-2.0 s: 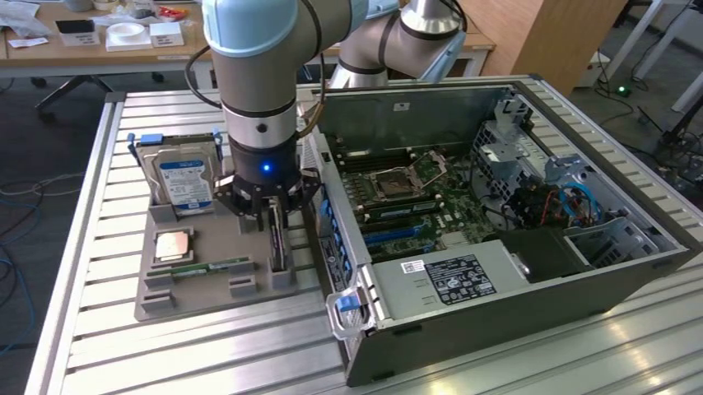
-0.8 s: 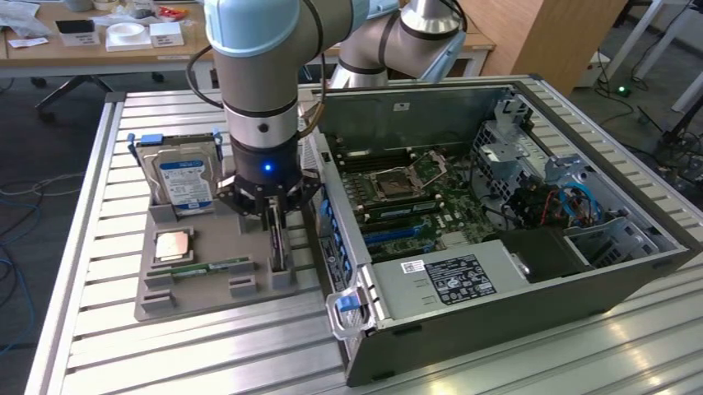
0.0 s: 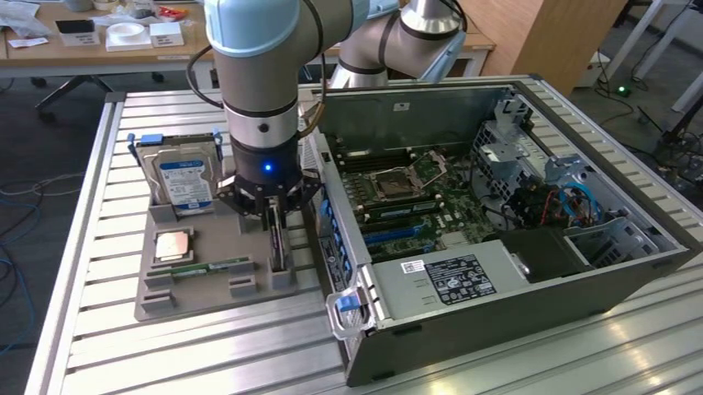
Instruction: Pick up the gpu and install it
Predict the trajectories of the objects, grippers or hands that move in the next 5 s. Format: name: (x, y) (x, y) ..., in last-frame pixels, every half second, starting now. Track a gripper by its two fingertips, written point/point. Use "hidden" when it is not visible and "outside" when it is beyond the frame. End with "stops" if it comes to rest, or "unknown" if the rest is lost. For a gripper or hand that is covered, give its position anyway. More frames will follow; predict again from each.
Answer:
graphics card: (276, 230) (276, 230) (276, 230) (276, 230) (276, 230) (276, 228) (276, 224) (275, 221) (274, 214) (274, 203) (272, 191)
gripper: (284, 225)/(268, 227) (284, 225)/(268, 227) (282, 225)/(270, 227) (282, 225)/(270, 227) (282, 225)/(270, 227) (282, 222)/(270, 224) (281, 216)/(270, 218) (281, 215)/(269, 216) (281, 208)/(269, 210) (280, 197)/(268, 199) (279, 186)/(267, 187)

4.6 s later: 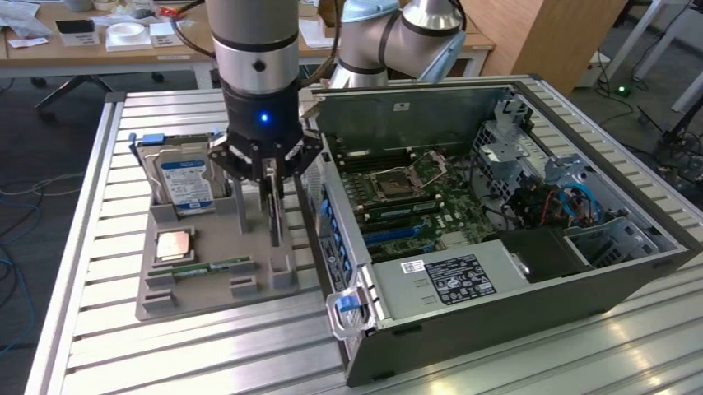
graphics card: (274, 201) (272, 189) (271, 176) (270, 162) (269, 147) (268, 131) (267, 119) (266, 113) (269, 111) (274, 111) (290, 110)
gripper: (280, 195)/(267, 196) (279, 184)/(266, 185) (278, 171)/(265, 172) (277, 158)/(264, 159) (277, 144)/(262, 145) (276, 128)/(261, 129) (275, 115)/(260, 116) (275, 111)/(259, 112) (275, 111)/(259, 112) (281, 110)/(266, 111) (294, 109)/(279, 110)

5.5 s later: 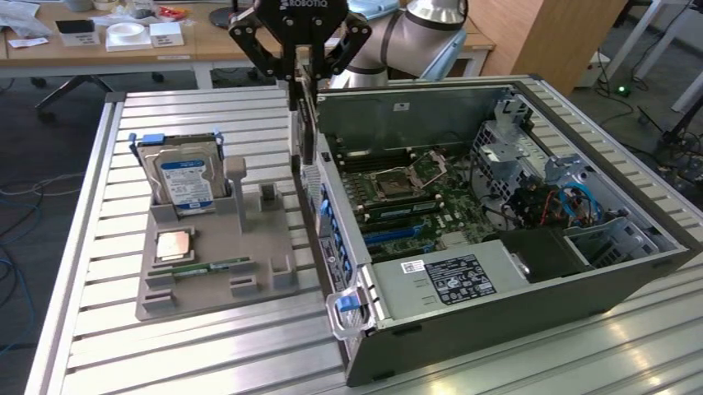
graphics card: (305, 110) (325, 109) (343, 107) (360, 106) (377, 105) (393, 104) (406, 104) (419, 103) (429, 102) (443, 100) (458, 98)
gripper: (310, 108)/(295, 108) (328, 106)/(313, 107) (346, 104)/(332, 105) (363, 102)/(349, 103) (379, 101)/(366, 101) (394, 99)/(381, 99) (407, 97)/(394, 98) (419, 96)/(407, 96) (432, 94)/(419, 95) (451, 92)/(439, 92) (463, 91)/(452, 91)

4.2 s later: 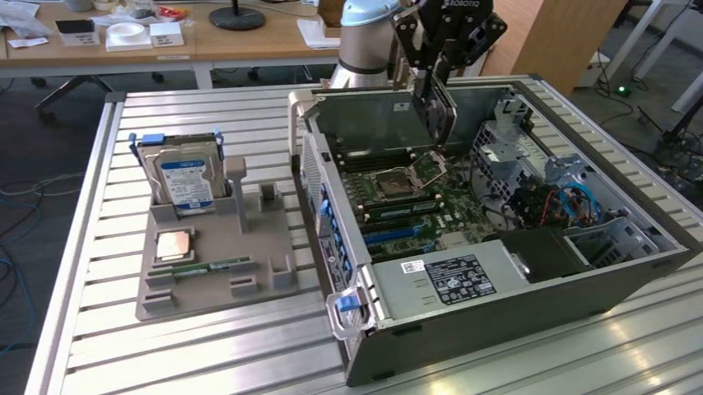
graphics card: (434, 101) (449, 99) (464, 98) (479, 96) (489, 95) (493, 95) (495, 95) (497, 96) stops
gripper: (437, 94)/(425, 94) (456, 91)/(444, 92) (469, 90)/(458, 91) (484, 89)/(473, 89) (492, 88)/(481, 88) (495, 87)/(484, 88) (498, 87)/(487, 88) (503, 87)/(492, 88) (504, 87)/(493, 88) (506, 89)/(495, 89) (504, 94)/(493, 94)

